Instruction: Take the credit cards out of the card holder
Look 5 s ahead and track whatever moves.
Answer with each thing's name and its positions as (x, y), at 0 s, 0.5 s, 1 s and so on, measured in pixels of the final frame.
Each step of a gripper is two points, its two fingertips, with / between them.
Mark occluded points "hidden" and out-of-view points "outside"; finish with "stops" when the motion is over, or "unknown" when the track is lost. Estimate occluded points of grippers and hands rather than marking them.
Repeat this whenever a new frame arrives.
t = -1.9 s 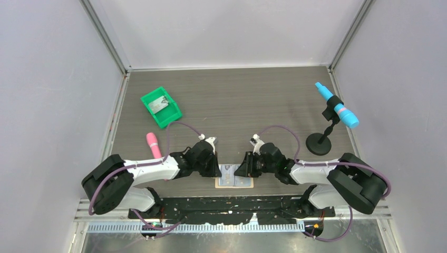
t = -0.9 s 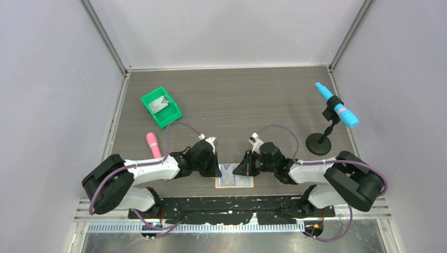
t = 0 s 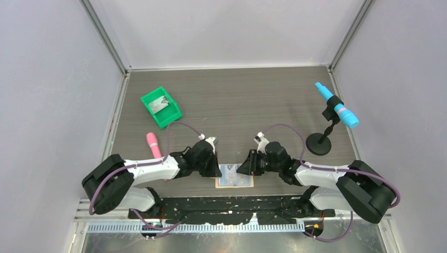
white credit card A: (231, 175) (231, 175) (232, 174) (238, 167) (239, 161) (239, 157) (232, 168) (232, 175) (232, 167) (231, 153) (234, 149)
robot's left gripper: (221, 174)/(221, 174) (221, 174)/(221, 174) (221, 174)/(221, 174) (218, 172)/(223, 172) (224, 163)/(233, 164) (236, 161)/(236, 161) (227, 173)/(227, 173) (228, 179)/(228, 179) (222, 173)/(227, 176) (221, 158)/(226, 160) (227, 156)/(228, 156)
robot's right gripper: (237, 170)/(240, 170) (234, 171)/(238, 171) (236, 169)/(236, 169) (245, 163)/(245, 163) (245, 156)/(245, 156) (246, 155)/(246, 155) (246, 164)/(252, 159) (237, 175)/(241, 170) (236, 166)/(236, 166) (240, 150)/(240, 150) (243, 148)/(243, 148)

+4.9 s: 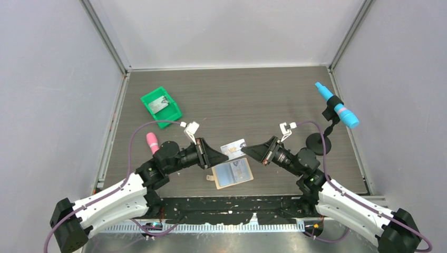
white credit card A: (234, 150) (230, 142) (191, 115) (164, 105) (159, 103) stops
robot's left gripper: (227, 156)/(228, 156) (224, 149)/(224, 149) (190, 121)/(190, 121) (159, 104)/(159, 104) (156, 101)/(156, 101) (159, 104)/(159, 104) (157, 102)/(158, 102) (157, 101)/(157, 100) (155, 103)/(157, 101) (152, 100)/(156, 98) (162, 108)/(168, 104)
robot's right gripper: (242, 148)/(242, 148) (244, 150)/(246, 150) (247, 155)/(254, 154) (247, 156)/(255, 152) (246, 155)/(257, 152) (247, 152)/(259, 149) (247, 152)/(260, 149) (247, 152)/(260, 149) (247, 152)/(260, 148) (248, 151)/(261, 147) (247, 154)/(261, 152)

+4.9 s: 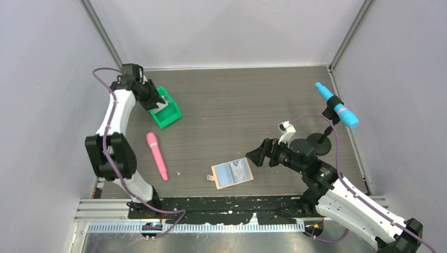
robot's left gripper: (159, 106)/(165, 102) (191, 146)/(198, 145) (216, 166)/(220, 166) (229, 169)/(233, 168) (229, 170)/(232, 170) (228, 170)/(231, 170) (228, 171)/(230, 170) (228, 171)/(231, 171) (230, 171)/(232, 171) stops
robot's right gripper: (247, 154)/(261, 151) (250, 162)/(261, 160) (250, 169)/(257, 168) (245, 168)/(250, 167) (242, 167)/(246, 166) (241, 167)/(244, 167) stops

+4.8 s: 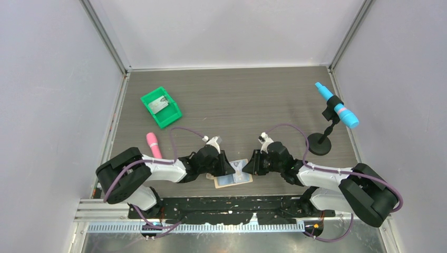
white credit card B: (238, 172) (237, 172) (235, 172) (229, 172) (227, 173) (232, 178) (235, 180) (234, 172) (234, 165) (234, 159) (234, 156)
robot's left gripper: (233, 171)/(235, 171) (233, 170)/(233, 170) (230, 169)/(230, 169) (224, 169)/(224, 169) (221, 171)/(221, 171) (227, 176)/(227, 176) (230, 179)/(230, 179) (224, 165)/(230, 168) (223, 163)/(228, 164) (225, 160)/(225, 160) (224, 159)/(225, 159)
robot's right gripper: (243, 170)/(245, 170) (243, 170)/(245, 170) (243, 169)/(245, 169) (245, 170)/(247, 170) (237, 165)/(243, 162) (233, 172)/(237, 165) (235, 172)/(235, 171) (235, 161)/(235, 161) (239, 150)/(239, 150) (244, 148)/(244, 148) (243, 148)/(243, 148)

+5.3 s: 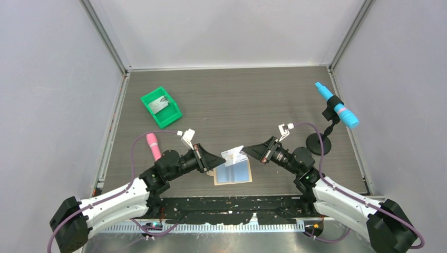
white credit card B: (234, 156) (232, 152) (208, 131) (177, 115) (158, 104) (157, 102) (158, 103) stops
robot's left gripper: (224, 159)/(224, 158) (223, 156)/(223, 156) (202, 135)/(202, 135) (165, 115)/(165, 115) (153, 104)/(153, 104) (151, 102)/(151, 101) (152, 101)/(152, 101) (151, 100)/(152, 99) (150, 100)/(152, 97) (146, 97)/(149, 93) (179, 116)/(184, 113)
robot's right gripper: (243, 149)/(243, 149) (244, 151)/(245, 152) (246, 153)/(252, 153) (246, 156)/(254, 156) (245, 156)/(254, 154) (245, 152)/(254, 150) (243, 151)/(254, 150) (243, 151)/(254, 150) (244, 150)/(255, 150) (245, 149)/(258, 149) (247, 155)/(259, 155)

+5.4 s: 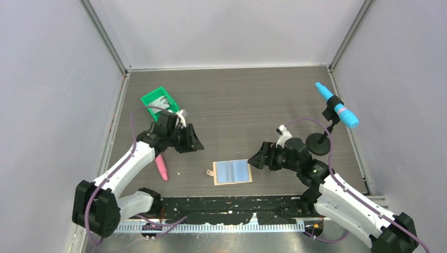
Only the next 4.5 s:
robot's left gripper: (197, 149)/(203, 147) (208, 166)/(215, 165) (209, 169)/(215, 169) (216, 172)/(217, 172) stops
robot's right gripper: (249, 161)/(261, 161) (249, 160)/(262, 161) (248, 164)/(260, 165) (237, 170)/(250, 169) (225, 172)/(239, 168) (226, 174)/(238, 170) (229, 172)/(239, 169) (232, 170)/(242, 167) (238, 168)/(248, 166) (243, 162)/(254, 159)

